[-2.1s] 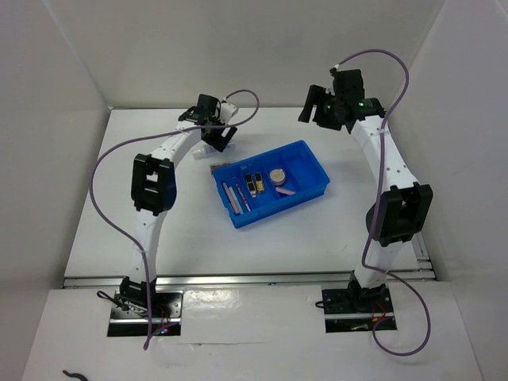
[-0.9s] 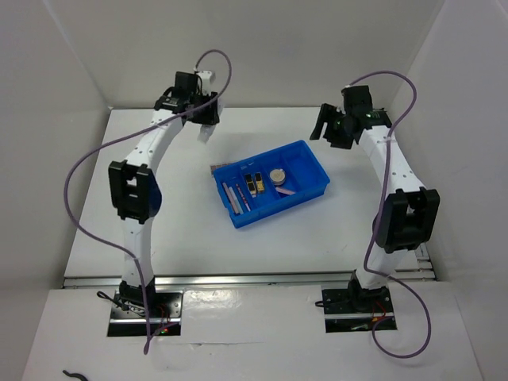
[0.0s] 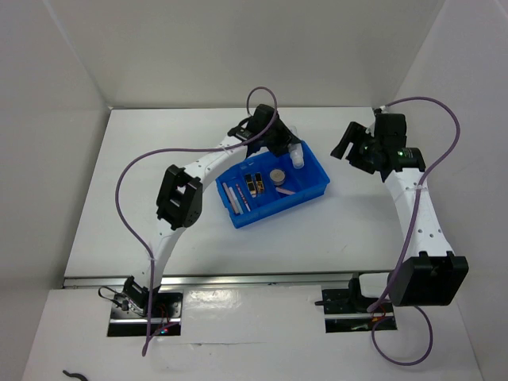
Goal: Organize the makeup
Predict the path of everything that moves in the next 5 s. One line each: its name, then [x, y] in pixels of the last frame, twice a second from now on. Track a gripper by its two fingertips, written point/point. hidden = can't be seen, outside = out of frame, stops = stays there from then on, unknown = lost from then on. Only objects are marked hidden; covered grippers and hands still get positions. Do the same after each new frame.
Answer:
clear plastic bottle: [294, 148] [301, 156] [304, 169] stops
robot's left gripper: [292, 150]/[300, 142] [298, 157]/[306, 149] [294, 160]/[312, 146] [255, 122]/[256, 122] [203, 148]/[210, 146] [206, 161]/[225, 159] [184, 170]/[204, 166] [179, 170]/[198, 164] [207, 166]/[226, 164] [194, 167]/[213, 166] [184, 173]/[203, 170]
robot's right gripper: [333, 153]/[352, 162] [334, 153]/[354, 163] [332, 153]/[352, 163] [331, 153]/[351, 163] [329, 153]/[348, 163] [321, 152]/[339, 161] [314, 152]/[333, 161] [309, 151]/[328, 159] [307, 151]/[326, 159] [307, 150]/[326, 158] [290, 148]/[309, 153]

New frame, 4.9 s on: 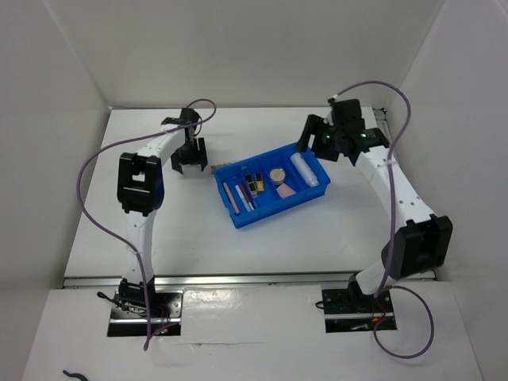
blue organizer tray: [271, 183] [277, 192] stops
robot's left gripper: [183, 172]/[202, 170] [214, 176]/[234, 176] [213, 156]/[235, 162] [212, 156]/[232, 165] [216, 156]/[234, 167] [211, 152]/[230, 161] [212, 156]/[229, 167] [212, 162]/[229, 174] [219, 158]/[231, 166] [219, 157]/[235, 168] [223, 159]/[233, 165]
robot's right gripper: [295, 149]/[314, 154] [278, 151]/[298, 154] [280, 152]/[300, 154] [280, 146]/[301, 148] [281, 147]/[303, 149] [281, 149]/[303, 151] [281, 149]/[302, 152] [279, 148]/[300, 150] [281, 147]/[302, 150] [286, 146]/[307, 148] [287, 145]/[307, 148]

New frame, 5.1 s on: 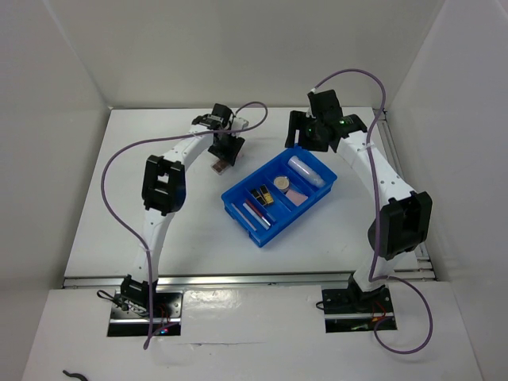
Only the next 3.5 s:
brown eyeshadow palette: [228, 160] [223, 139] [250, 145] [282, 167] [288, 183] [290, 187] stops
robot's left gripper: [222, 158]/[233, 165] [216, 137]/[230, 139] [255, 160]/[269, 152] [279, 170]/[291, 158] [281, 188]/[292, 176] [280, 193]/[296, 176] [283, 163]/[307, 151] [182, 141]/[212, 134]
robot's right gripper: [287, 145]/[307, 148] [291, 141]/[313, 144] [306, 147]/[329, 150] [317, 161]/[341, 165] [321, 172]/[345, 175] [324, 174]/[348, 177] [323, 175]/[349, 179] [318, 175]/[345, 183]

